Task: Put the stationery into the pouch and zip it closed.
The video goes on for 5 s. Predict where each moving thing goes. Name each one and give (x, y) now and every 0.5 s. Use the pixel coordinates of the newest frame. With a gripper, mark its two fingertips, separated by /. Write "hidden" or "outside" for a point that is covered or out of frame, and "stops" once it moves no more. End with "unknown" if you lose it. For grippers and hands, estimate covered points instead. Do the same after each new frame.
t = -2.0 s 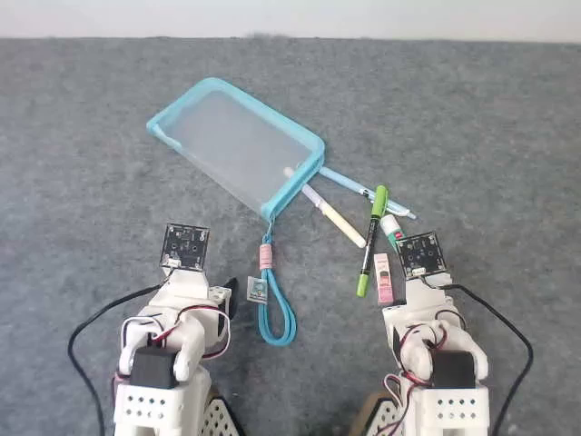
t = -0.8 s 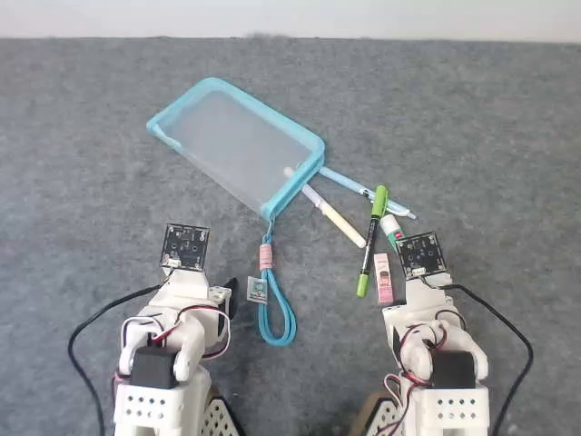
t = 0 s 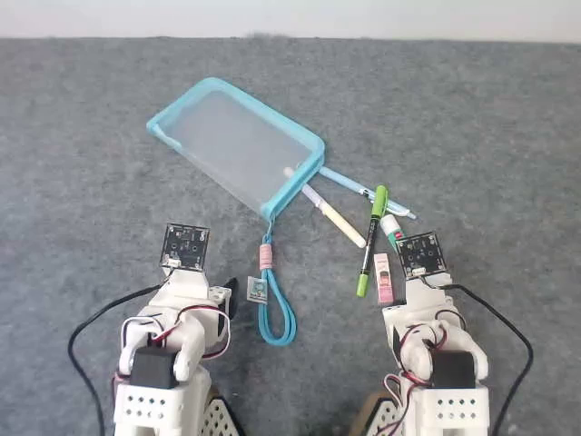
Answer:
blue-trimmed mesh zipper pouch: (236, 147) (236, 147) (236, 147) (236, 147) (236, 147) (236, 147) (241, 159) (248, 175) (254, 187) (257, 186) (258, 176)
left gripper: (189, 271)/(235, 278) (189, 271)/(235, 278) (189, 271)/(235, 278) (189, 271)/(235, 278) (189, 271)/(235, 278) (189, 271)/(235, 278) (190, 271)/(237, 278) (192, 271)/(238, 279) (201, 272)/(247, 282) (221, 265)/(263, 281) (178, 216)/(222, 223)
right gripper: (406, 285)/(418, 282) (409, 253)/(422, 252) (336, 232)/(353, 224) (273, 243)/(300, 226) (260, 255)/(288, 236) (266, 255)/(279, 247) (273, 255)/(283, 248) (281, 255)/(291, 248) (288, 255)/(298, 247) (298, 251)/(308, 243) (310, 238)/(320, 231)

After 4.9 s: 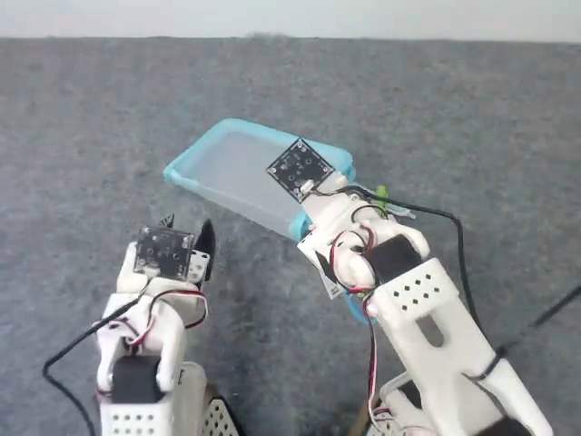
blue-trimmed mesh zipper pouch: (261, 175) (247, 178) (247, 179) (246, 181) (239, 179) (236, 171) (256, 184) (246, 186) (236, 190) (226, 194) (221, 195)
left gripper: (172, 214)/(209, 218) (202, 223)/(273, 244) (196, 217)/(267, 235) (204, 221)/(273, 241) (202, 221)/(268, 240) (192, 216)/(256, 233) (214, 231)/(271, 257) (221, 231)/(280, 260) (200, 224)/(260, 245) (179, 218)/(239, 230) (132, 211)/(196, 211)
right gripper: (316, 239)/(326, 232) (285, 235)/(295, 228) (284, 237)/(294, 230) (279, 243)/(289, 235) (279, 245)/(288, 237) (303, 244)/(312, 236) (304, 245)/(313, 237) (281, 255)/(292, 244) (288, 256)/(304, 240) (295, 256)/(316, 235) (277, 273)/(299, 249)

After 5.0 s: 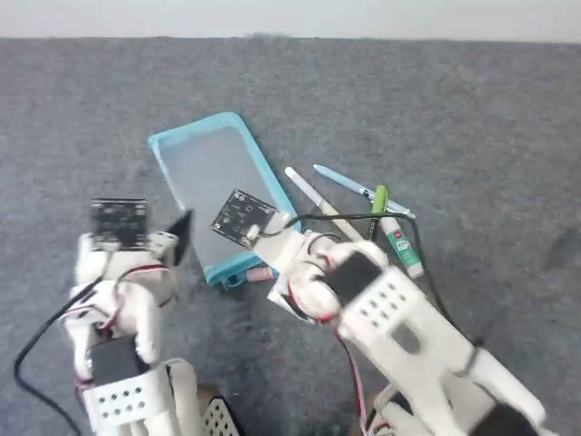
blue-trimmed mesh zipper pouch: (221, 195) (221, 195) (221, 193) (221, 191) (229, 189) (253, 185) (250, 188) (257, 193) (293, 206) (321, 216) (336, 224)
left gripper: (128, 211)/(192, 210) (52, 183)/(117, 176) (31, 176)/(95, 165) (29, 175)/(93, 164) (73, 189)/(137, 187) (158, 219)/(218, 233) (183, 223)/(244, 241) (194, 225)/(258, 244) (168, 219)/(239, 234) (170, 218)/(243, 234) (198, 223)/(261, 243)
right gripper: (274, 274)/(297, 251) (253, 289)/(266, 260) (252, 283)/(261, 263) (257, 273)/(263, 263) (269, 263)/(277, 254) (289, 255)/(297, 247) (284, 259)/(292, 251) (282, 265)/(290, 257) (293, 278)/(300, 269) (293, 302)/(299, 292) (286, 322)/(291, 312)

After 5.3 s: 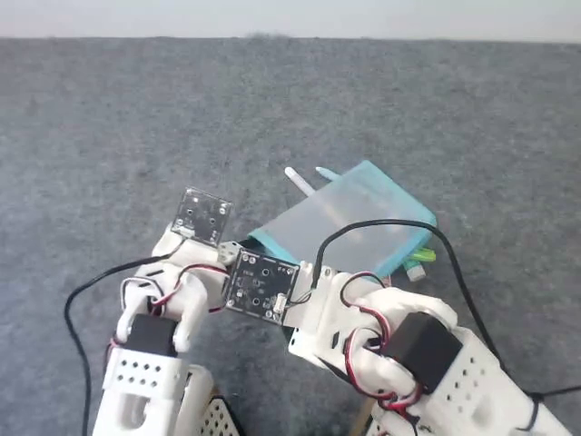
blue-trimmed mesh zipper pouch: (342, 229) (301, 216) (256, 194) (235, 184) (218, 173) (219, 173) (219, 173) (221, 175) (234, 183) (248, 194) (265, 205)
light blue pen: (366, 194) (363, 196) (363, 196) (363, 196) hidden (363, 196) (363, 196) (363, 196) (363, 196) (371, 201) (377, 206)
left gripper: (211, 226)/(263, 246) (196, 223)/(210, 228) (165, 219)/(174, 221) (158, 220)/(167, 221) (157, 220)/(166, 221) (159, 220)/(168, 221) (160, 220)/(169, 221) (159, 220)/(168, 221) (156, 221)/(165, 222) (171, 222)/(180, 224) (186, 224)/(195, 227)
right gripper: (286, 322)/(291, 312) (289, 312)/(294, 302) (291, 297)/(298, 284) (303, 275)/(320, 256) (326, 229)/(359, 199) (274, 230)/(310, 169) (258, 238)/(283, 172) (249, 235)/(267, 186) (251, 241)/(261, 215) (251, 262)/(259, 240) (253, 284)/(259, 264)

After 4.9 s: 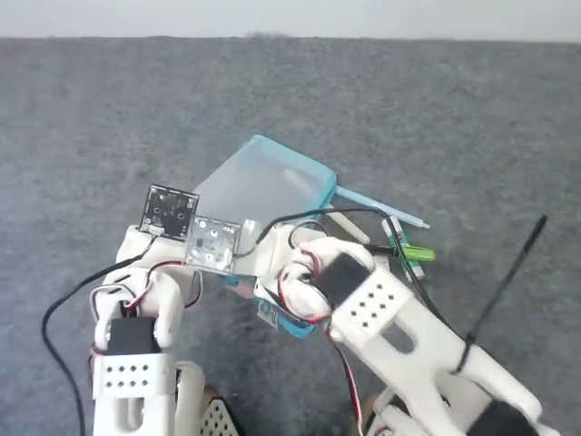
blue-trimmed mesh zipper pouch: (260, 202) (288, 219) (238, 193) (228, 178) (235, 188) (235, 177) (233, 174) stops
left gripper: (182, 223)/(192, 225) (198, 229)/(207, 232) (162, 220)/(172, 222) (174, 222)/(183, 224) (178, 224)/(186, 227) (171, 220)/(180, 222) (167, 219)/(176, 221) stops
right gripper: (251, 280)/(257, 259) (263, 299)/(268, 282) (258, 286)/(264, 269) (273, 268)/(286, 250) (319, 254)/(339, 238) (370, 268)/(395, 257) (378, 276)/(401, 267) (376, 282)/(395, 275) (356, 281)/(373, 274) (312, 268)/(328, 259) (268, 256)/(282, 245)

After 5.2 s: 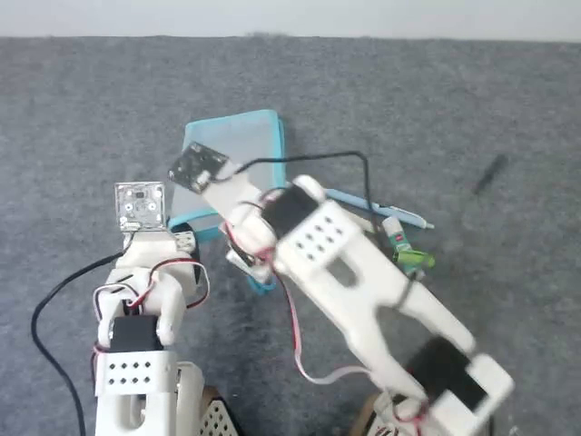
blue-trimmed mesh zipper pouch: (230, 173) (220, 168) (214, 173) (222, 175) stops
pink rectangular eraser: hidden hidden hidden (319, 344) (319, 344) (319, 344) (318, 344) (320, 346) (336, 346) (352, 341) (359, 338)
left gripper: (163, 222)/(172, 223) (181, 220)/(189, 223) (189, 219)/(197, 222) (190, 220)/(198, 223) (181, 221)/(189, 223) (172, 222)/(180, 223) stops
right gripper: (251, 251)/(264, 239) (246, 222)/(261, 211) (251, 211)/(267, 201) (274, 215)/(291, 205) (296, 266)/(315, 253) (311, 322)/(333, 304) (305, 345)/(331, 324) (309, 348)/(330, 333) (325, 348)/(342, 337) (340, 345)/(357, 334) (346, 342)/(364, 331)

